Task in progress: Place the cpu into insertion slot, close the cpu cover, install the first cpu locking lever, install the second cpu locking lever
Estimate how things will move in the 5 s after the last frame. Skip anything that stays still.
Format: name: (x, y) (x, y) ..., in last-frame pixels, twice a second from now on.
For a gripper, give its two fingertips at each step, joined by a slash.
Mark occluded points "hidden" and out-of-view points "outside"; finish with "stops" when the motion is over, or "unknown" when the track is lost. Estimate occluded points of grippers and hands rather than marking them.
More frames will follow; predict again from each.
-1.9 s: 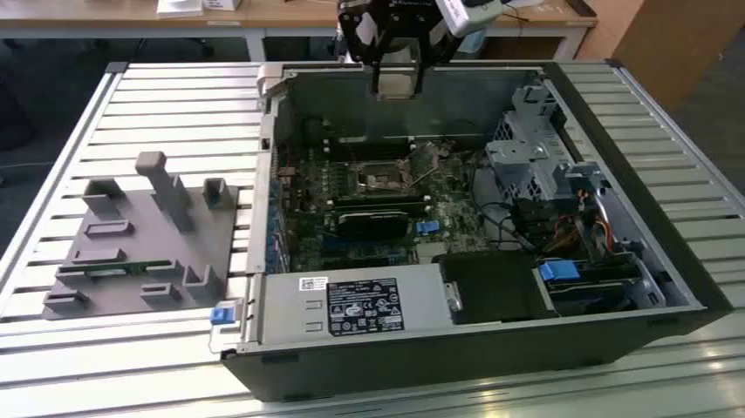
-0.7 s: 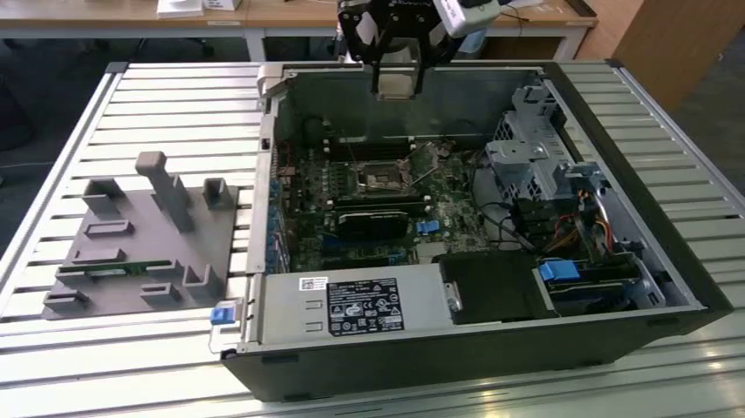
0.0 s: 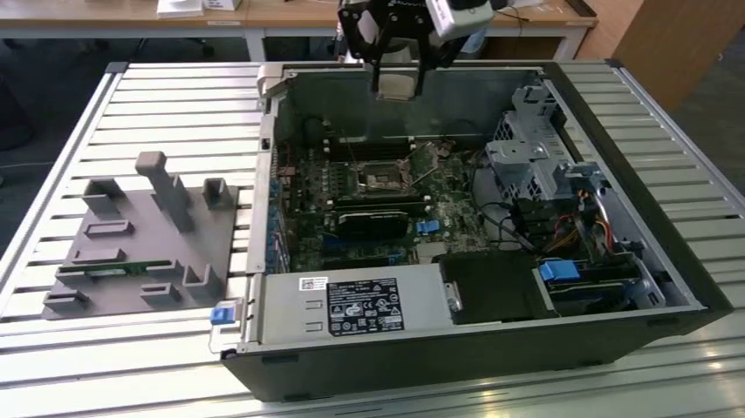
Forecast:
gripper: (414, 99)/(378, 96) (415, 101)/(379, 96) (416, 103)/(381, 96) (416, 105)/(382, 96) (417, 107)/(384, 96) (417, 109)/(385, 96) (417, 111)/(386, 97) (417, 113)/(388, 98) (416, 115)/(389, 99) stops

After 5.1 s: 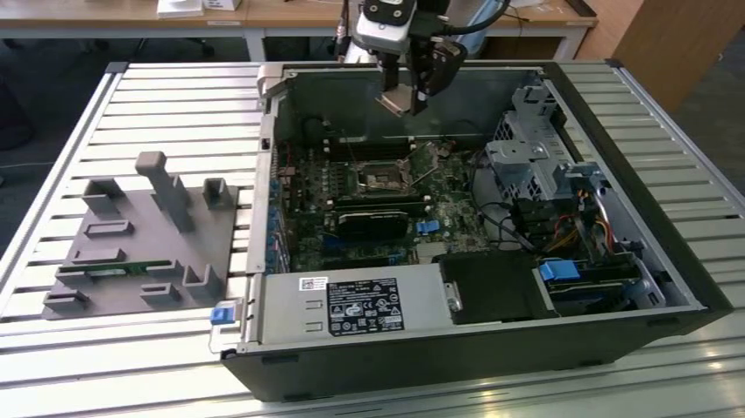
silver CPU chip: (398, 100) (398, 102) (398, 103) (398, 104) (398, 107) (398, 109) (398, 110) (398, 111) stops
gripper: (415, 119)/(392, 101) (415, 121)/(393, 102) (414, 123)/(393, 103) (413, 124)/(393, 104) (413, 127)/(393, 107) (413, 129)/(393, 109) (413, 131)/(393, 111) stops

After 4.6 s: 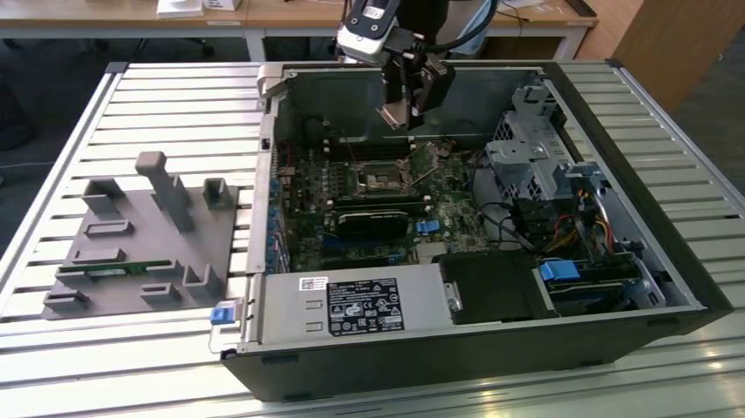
silver CPU chip: (398, 114) (398, 117) (397, 121) (397, 124) (397, 126) (397, 128) (397, 130) (397, 133) (397, 136) stops
gripper: (412, 134)/(394, 113) (411, 136)/(395, 115) (410, 142)/(396, 120) (408, 146)/(397, 124) (408, 147)/(397, 125) (408, 148)/(397, 126) (407, 151)/(397, 128) (405, 155)/(397, 132) stops

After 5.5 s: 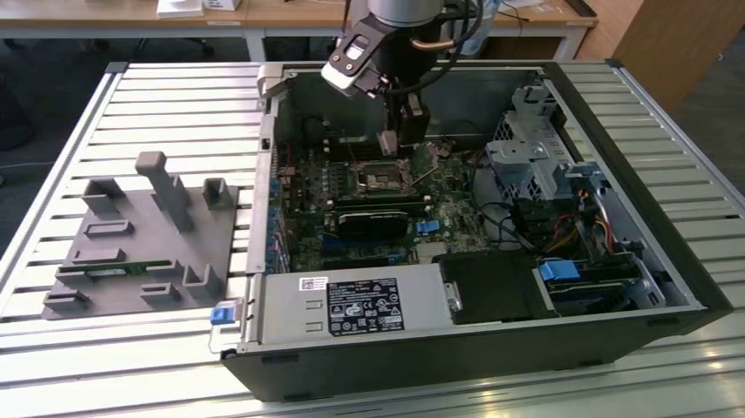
silver CPU chip: (396, 142) (395, 143) (395, 145) (395, 147) (395, 149) (395, 151) (394, 152) stops
gripper: (403, 162)/(395, 140) (403, 164)/(395, 142) (403, 166)/(395, 143) (402, 168)/(395, 146) (402, 170)/(395, 148) (402, 171)/(394, 150) (402, 173)/(394, 151) stops

